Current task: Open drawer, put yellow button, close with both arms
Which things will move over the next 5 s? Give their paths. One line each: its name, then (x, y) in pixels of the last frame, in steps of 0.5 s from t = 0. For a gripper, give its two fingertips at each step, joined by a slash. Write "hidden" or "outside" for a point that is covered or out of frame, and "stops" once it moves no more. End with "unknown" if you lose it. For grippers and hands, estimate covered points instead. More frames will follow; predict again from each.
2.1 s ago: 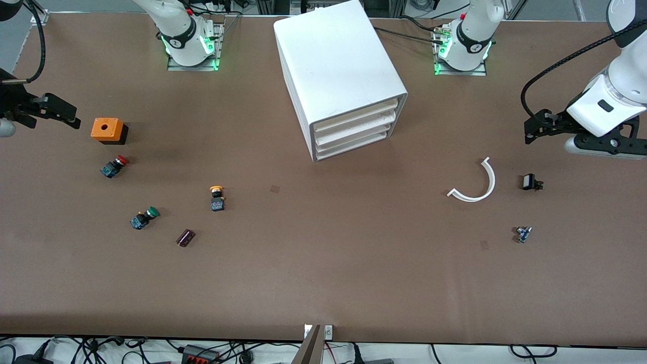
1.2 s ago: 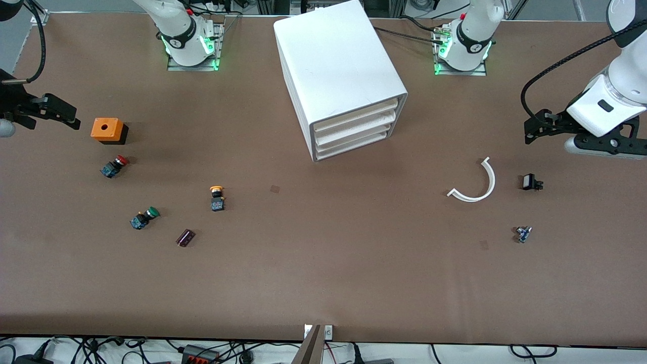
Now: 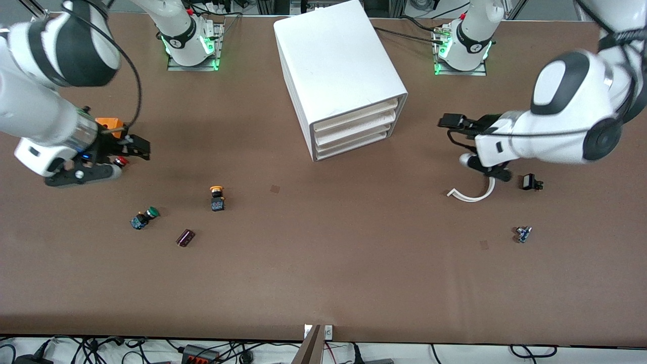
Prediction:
yellow push button: (217, 198) (217, 198) (217, 198) (217, 198) (217, 198) (217, 198) (217, 198) (208, 204) (257, 183) (306, 161) (355, 140)
white top drawer: (344, 78) (344, 78) (344, 78) (344, 78) (347, 88) (353, 107) (357, 119) (360, 125) stops
robot's left gripper: (442, 123)/(468, 134) (400, 123)/(410, 138) (383, 111)/(386, 126) (377, 109)/(378, 115) (376, 115)/(377, 118) (386, 143)/(386, 146) (390, 151)/(390, 159) (419, 164)/(423, 180) (441, 163)/(459, 173) (479, 166)/(508, 174) (494, 172)/(527, 180)
robot's right gripper: (107, 162)/(144, 157) (162, 187)/(194, 179) (190, 200)/(218, 193) (198, 203)/(225, 196) (201, 204)/(227, 197) (205, 203)/(227, 197) (211, 203)/(222, 200) (201, 210)/(214, 206) (229, 199)/(244, 192) (312, 148)/(327, 141) (346, 144)/(361, 138)

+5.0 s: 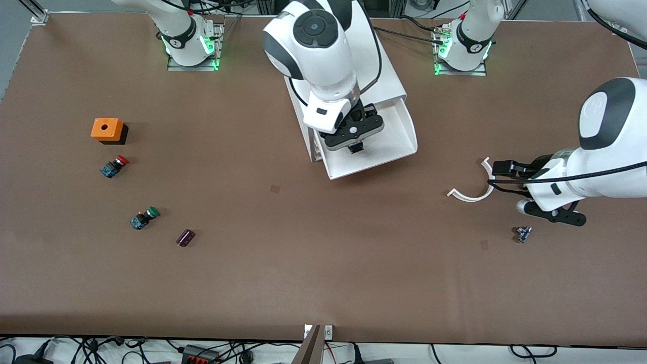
yellow push button: (355, 140) (358, 140) (360, 141) (363, 142) (362, 142) (361, 142) (360, 142) (360, 142) (358, 139) (354, 127) (349, 111)
white top drawer: (360, 125) (360, 125) (360, 125) (360, 125) (360, 125) (360, 125) (360, 125) (360, 125) (358, 122) (354, 109) (349, 94)
robot's left gripper: (494, 172)/(527, 180) (503, 178)/(539, 182) (502, 179)/(538, 180) (502, 180)/(538, 180) (502, 180)/(538, 180) (489, 179)/(523, 177) (438, 190)/(469, 182) (381, 187)/(409, 176) (364, 176)/(391, 168) (353, 155)/(381, 149) (351, 142)/(379, 137)
robot's right gripper: (346, 144)/(361, 138) (351, 153)/(365, 148) (356, 147)/(370, 143) (355, 146)/(368, 141) (346, 149)/(372, 141) (326, 157)/(361, 149) (245, 190)/(283, 188) (148, 216)/(187, 214) (87, 208)/(127, 208) (21, 180)/(63, 185) (6, 151)/(49, 155)

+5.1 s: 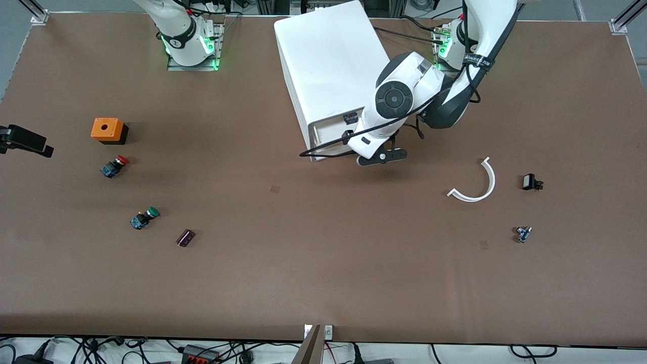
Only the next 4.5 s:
white top drawer: (348, 92) (344, 80) stops
robot's left gripper: (351, 141)/(380, 136) (347, 131)/(375, 127) (346, 128)/(374, 124) (352, 135)/(381, 130) (402, 157)/(435, 152) (475, 173)/(511, 173) (521, 146)/(560, 151) stops
robot's right gripper: (8, 150)/(50, 153) (22, 135)/(64, 138) (34, 122)/(74, 125) (34, 123)/(74, 125) (34, 123)/(74, 125) (33, 123)/(74, 125) (35, 124)/(75, 125) (38, 123)/(78, 125) stops

